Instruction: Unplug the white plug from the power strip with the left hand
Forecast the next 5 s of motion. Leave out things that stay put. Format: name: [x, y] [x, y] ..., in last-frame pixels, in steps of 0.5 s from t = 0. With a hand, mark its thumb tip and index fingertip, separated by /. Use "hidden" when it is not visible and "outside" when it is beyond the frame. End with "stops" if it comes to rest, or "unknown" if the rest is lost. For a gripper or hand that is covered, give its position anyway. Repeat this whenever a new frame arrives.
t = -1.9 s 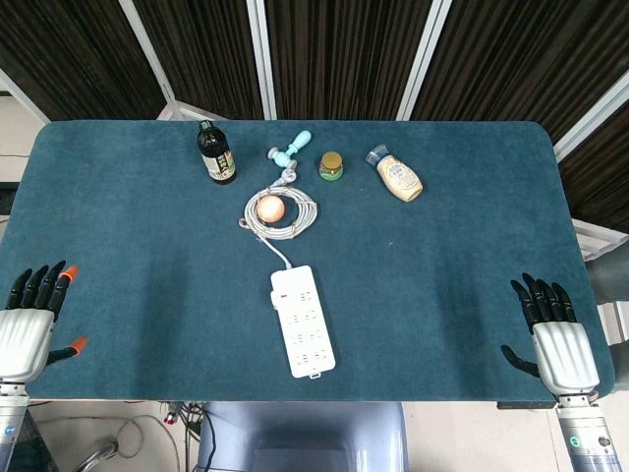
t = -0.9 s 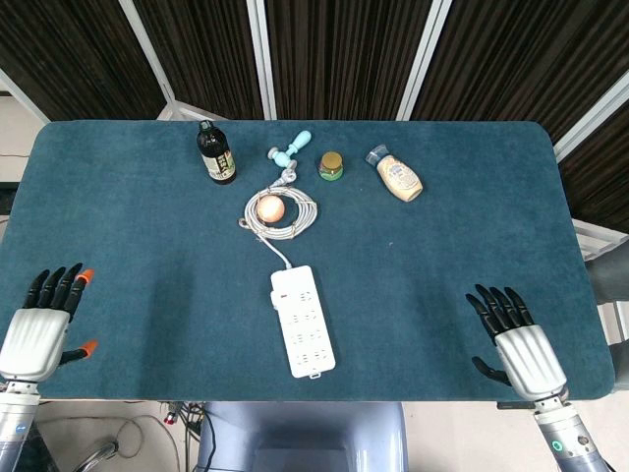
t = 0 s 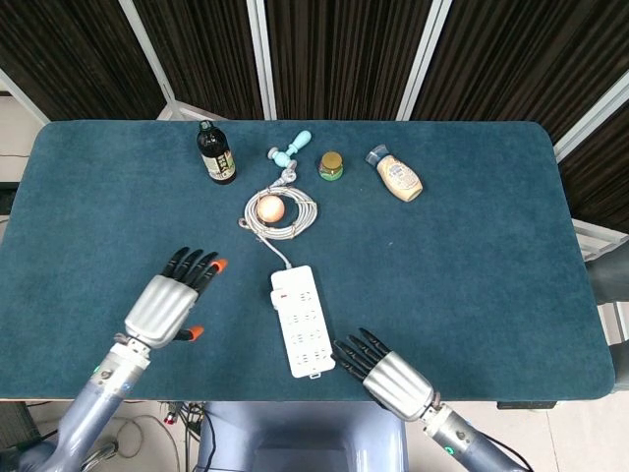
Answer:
left robot hand: [202, 328]/[226, 262] [242, 328]/[273, 265] [262, 328]/[295, 271] [273, 331]/[307, 282] [278, 328]/[313, 287] [268, 322]/[304, 283] [274, 320]/[303, 288] [276, 319]/[302, 291] [276, 317]/[302, 290] stops
right robot hand: [362, 383]/[331, 355] [338, 383]/[305, 356] [324, 381]/[290, 355] [324, 381]/[291, 354] [325, 382]/[292, 355] [327, 383]/[294, 356] [329, 384]/[295, 356] [331, 386]/[297, 356] [333, 386]/[299, 355] stops

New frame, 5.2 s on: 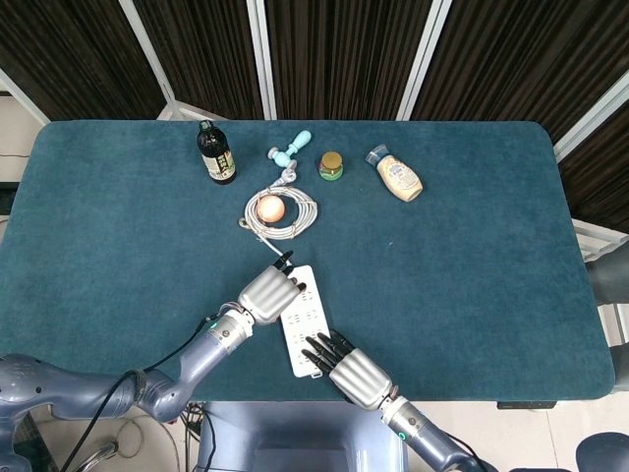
left robot hand: [280, 315]/[305, 288] [286, 313]/[309, 285] [282, 314]/[304, 288] [282, 313]/[303, 287] [282, 314]/[303, 288] [282, 314]/[303, 288] [286, 313]/[307, 287] [282, 313]/[303, 287] [289, 312]/[310, 285] [287, 311]/[309, 284] [290, 298]/[308, 274]

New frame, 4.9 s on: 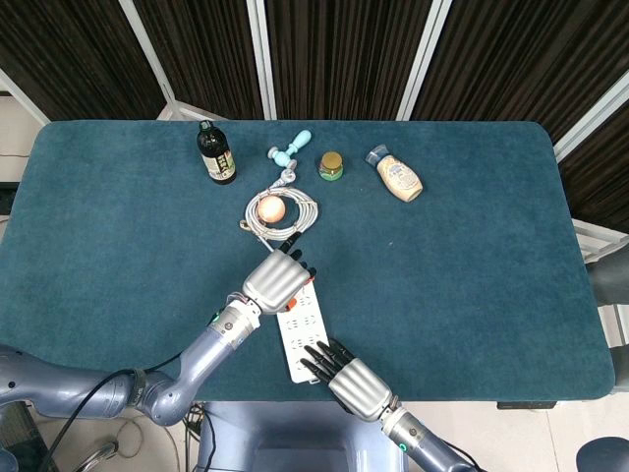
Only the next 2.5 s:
white plug: hidden [269, 276] [227, 272] [212, 272] hidden [178, 284]
left robot hand: [295, 301]/[313, 277] [270, 285]/[287, 262] [230, 282]/[242, 258] [208, 283]/[220, 249] [179, 302]/[187, 247] [146, 328]/[148, 261]
right robot hand: [332, 389]/[301, 360] [335, 359]/[310, 323] [371, 324]/[347, 281] [403, 317]/[385, 274] [446, 324]/[440, 273] [482, 337]/[488, 274]

